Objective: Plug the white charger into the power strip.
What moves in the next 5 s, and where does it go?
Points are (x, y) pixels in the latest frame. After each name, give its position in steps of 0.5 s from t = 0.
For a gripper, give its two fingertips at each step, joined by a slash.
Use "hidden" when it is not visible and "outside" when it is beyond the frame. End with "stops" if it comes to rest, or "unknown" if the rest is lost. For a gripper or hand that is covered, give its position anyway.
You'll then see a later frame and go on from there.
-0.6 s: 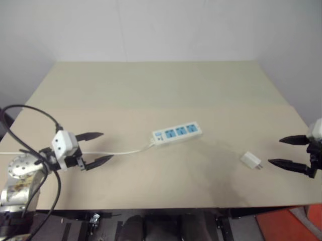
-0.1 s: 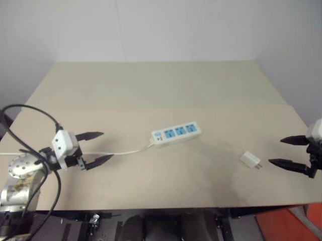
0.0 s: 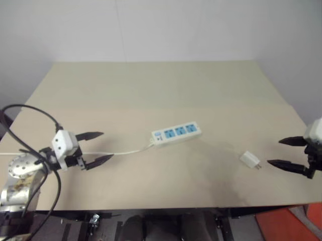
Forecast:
white power strip with blue sockets: (177, 134) (177, 134) (177, 134) (177, 134) (178, 135) (178, 142) (179, 150) (179, 153) (180, 152) (181, 152) (181, 154)
white charger: (251, 160) (251, 160) (251, 160) (251, 160) (251, 160) (251, 160) (251, 160) (251, 160) (252, 160) (241, 151) (206, 130)
left gripper: (104, 133)/(114, 155) (127, 130)/(134, 150) (150, 128)/(154, 145) (159, 127)/(165, 144) (163, 131)/(169, 146) (162, 136)/(167, 151) (162, 142)/(165, 159) (162, 144)/(164, 162) (162, 143)/(165, 161) (164, 143)/(166, 161) (165, 144)/(166, 162)
right gripper: (278, 142)/(267, 161) (268, 136)/(254, 155) (257, 131)/(242, 150) (259, 128)/(241, 147) (261, 131)/(242, 149) (253, 139)/(240, 152) (242, 150)/(235, 157) (241, 156)/(238, 161) (244, 157)/(242, 162) (231, 146)/(229, 150) (199, 121)/(197, 127)

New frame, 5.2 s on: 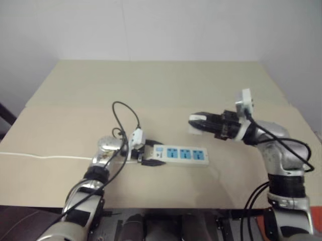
white power strip with blue sockets: (181, 155) (180, 156) (178, 157) (178, 158) stops
white charger: (197, 125) (186, 134) (174, 144) (171, 146) (169, 147) (169, 148) (170, 150) (169, 150) (169, 152) stops
left gripper: (164, 145)/(166, 163) (163, 146)/(165, 164) (161, 147)/(164, 165) (161, 148)/(164, 167) (160, 149)/(164, 167) (160, 150)/(164, 168) (160, 150)/(164, 168) (159, 151)/(163, 169) (152, 146)/(155, 166) (111, 145)/(117, 166) (87, 145)/(94, 166)
right gripper: (190, 115)/(188, 122) (179, 126)/(178, 132) (169, 136)/(167, 143) (165, 138)/(163, 145) (163, 139)/(161, 146) (163, 141)/(162, 149) (164, 143)/(163, 151) (166, 141)/(165, 154) (172, 140)/(171, 157) (211, 138)/(209, 159) (240, 138)/(237, 162)

